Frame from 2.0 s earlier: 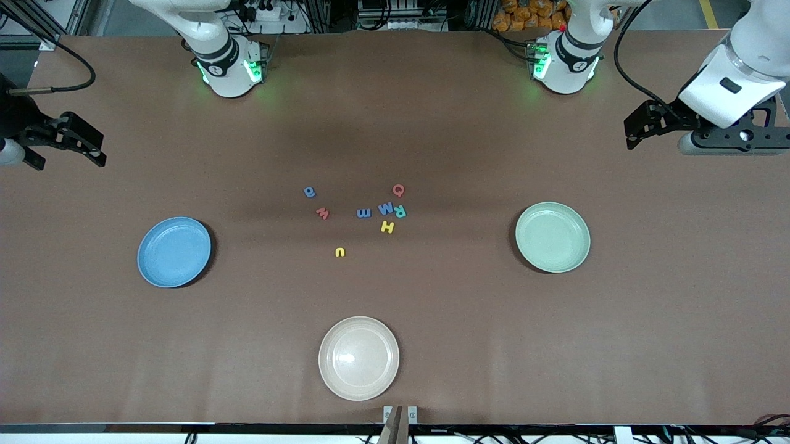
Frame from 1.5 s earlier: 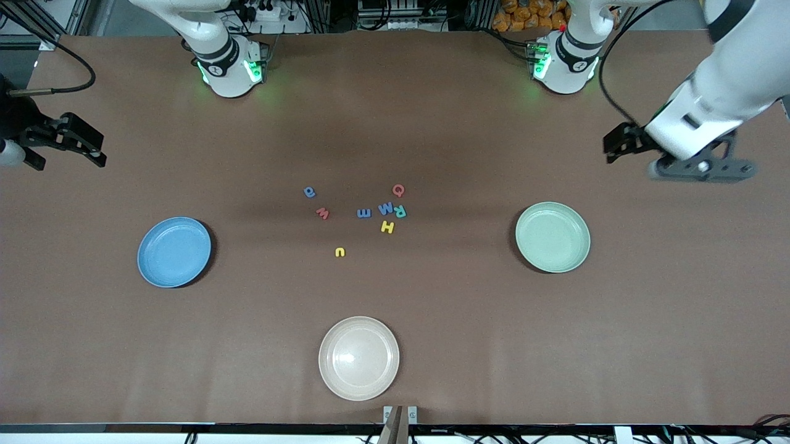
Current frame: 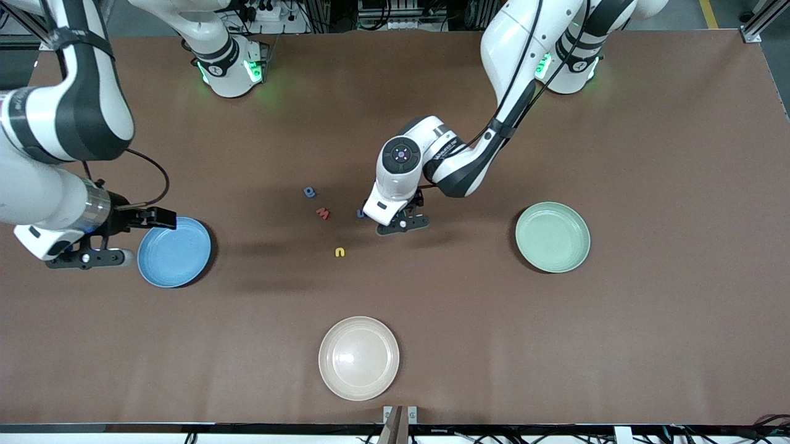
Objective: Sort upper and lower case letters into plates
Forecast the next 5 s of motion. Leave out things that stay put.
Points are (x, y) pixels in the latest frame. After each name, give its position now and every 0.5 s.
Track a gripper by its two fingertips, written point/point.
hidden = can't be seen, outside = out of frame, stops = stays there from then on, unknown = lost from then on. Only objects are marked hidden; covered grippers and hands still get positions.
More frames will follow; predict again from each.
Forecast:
robot's left gripper: (375, 216)/(407, 210) (377, 217)/(406, 207) (379, 216)/(405, 204) (379, 214)/(399, 205) (380, 214)/(395, 207) (380, 214)/(395, 207) (379, 214)/(395, 207) (379, 211)/(391, 206) (383, 213)/(395, 208) (424, 222)/(438, 217) (485, 232)/(501, 230)
robot's right gripper: (131, 227)/(173, 224) (148, 227)/(189, 227) (158, 229)/(198, 231) (165, 228)/(204, 231) (171, 228)/(210, 231) (171, 229)/(211, 232) (171, 230)/(211, 233) (184, 231)/(223, 237) (192, 230)/(229, 238) (215, 227)/(251, 239) (271, 218)/(302, 235)

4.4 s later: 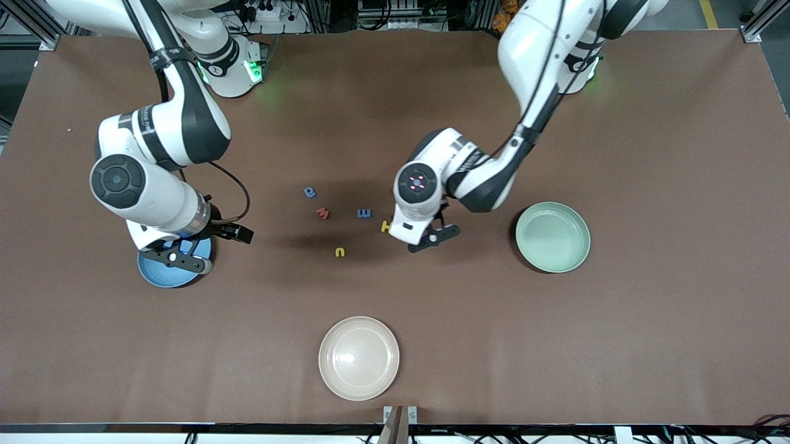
robot's left gripper: (414, 221)/(428, 216) (472, 230)/(488, 228) (554, 233)/(571, 233) (556, 228)/(574, 229) (516, 231)/(551, 229) (447, 235)/(478, 226) (395, 204)/(426, 195) (382, 195)/(412, 187) (382, 198)/(411, 190) (381, 191)/(409, 182) (382, 191)/(409, 184)
robot's right gripper: (209, 228)/(246, 238) (263, 220)/(295, 237) (296, 209)/(320, 235) (334, 200)/(350, 227) (356, 192)/(368, 218) (356, 199)/(366, 226) (359, 204)/(369, 230) (364, 214)/(368, 225) (361, 217)/(365, 226) (315, 251)/(320, 259) (235, 255)/(241, 263)

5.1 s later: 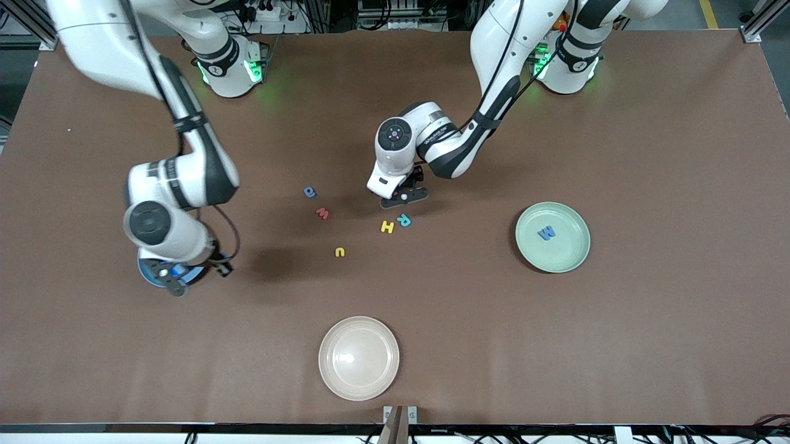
robot's left gripper: (382, 192)/(409, 185) (387, 197)/(411, 190) (390, 193)/(404, 189) (395, 194)/(406, 190) (467, 209)/(481, 209) (545, 223)/(559, 224) (550, 220)/(573, 224) (480, 226)/(513, 222) (436, 236)/(467, 227) (403, 232)/(431, 217) (399, 228)/(424, 210)
robot's right gripper: (220, 256)/(227, 263) (163, 255)/(172, 261) (159, 249)/(180, 264) (169, 247)/(197, 266) (221, 242)/(250, 259) (282, 241)/(314, 249) (310, 252)/(343, 252) (315, 254)/(347, 253) (328, 252)/(359, 249) (329, 253)/(354, 251) (339, 258)/(349, 257)

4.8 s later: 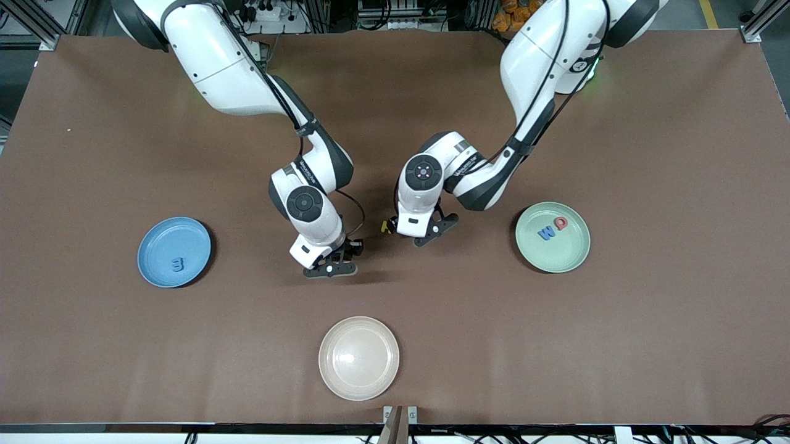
robot's left gripper: (399, 229)/(424, 211) (398, 233)/(421, 215) (401, 232)/(414, 222) (395, 228)/(408, 217) (396, 225)/(406, 216) (418, 230)/(426, 225) (476, 222)/(487, 220) (537, 211)/(548, 211) (529, 210)/(548, 210) (497, 212)/(529, 209) (432, 220)/(463, 210)
robot's right gripper: (338, 258)/(350, 257) (338, 258)/(348, 257) (324, 264)/(333, 263) (270, 269)/(280, 269) (194, 270)/(204, 270) (160, 266)/(171, 265) (153, 265)/(186, 261) (184, 259)/(219, 256) (270, 242)/(303, 234) (301, 219)/(330, 206) (311, 212)/(337, 195)

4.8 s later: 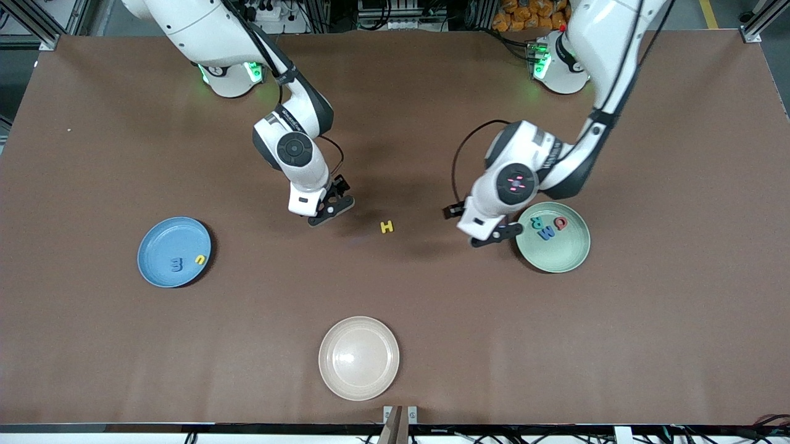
red letter w: hidden hidden hidden hidden hidden (274, 250) hidden hidden (199, 249) hidden (199, 249)
robot's left gripper: (454, 214)/(486, 205) (415, 234)/(445, 223) (376, 226)/(406, 218) (373, 228)/(402, 220) (374, 229)/(392, 225) (377, 229)/(387, 227) (410, 236)/(421, 234) (465, 234)/(477, 234) (531, 232)/(543, 234) (546, 228)/(558, 230) (558, 231)/(570, 233)
robot's right gripper: (312, 212)/(339, 196) (310, 217)/(335, 200) (308, 221)/(331, 202) (316, 219)/(329, 208) (315, 222)/(324, 215) (273, 249)/(284, 244) (182, 263)/(194, 258) (152, 257)/(172, 249) (154, 252)/(186, 239) (183, 245)/(215, 231) (246, 233)/(273, 214)

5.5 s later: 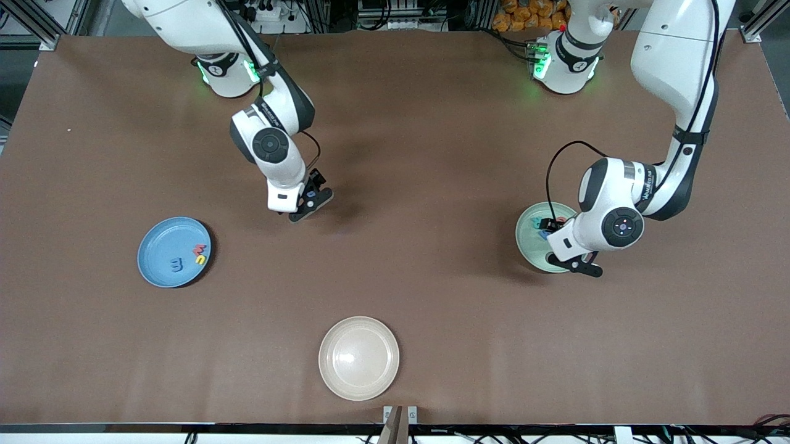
robot's left gripper: (548, 230)/(578, 238) (548, 234)/(584, 235) (591, 223)/(637, 221) (624, 214)/(676, 210) (647, 177)/(700, 170) (660, 144)/(715, 137) (704, 140)/(760, 133) (702, 139)/(757, 133) (696, 148)/(751, 142) (677, 151)/(732, 147) (648, 164)/(701, 163)
robot's right gripper: (291, 209)/(316, 190) (295, 206)/(319, 188) (295, 205)/(319, 187) (296, 204)/(320, 186) (297, 203)/(321, 186) (304, 198)/(314, 191) (303, 199)/(310, 194) (245, 237)/(254, 233) (158, 276)/(169, 272) (140, 274)/(167, 265) (101, 254)/(142, 244)

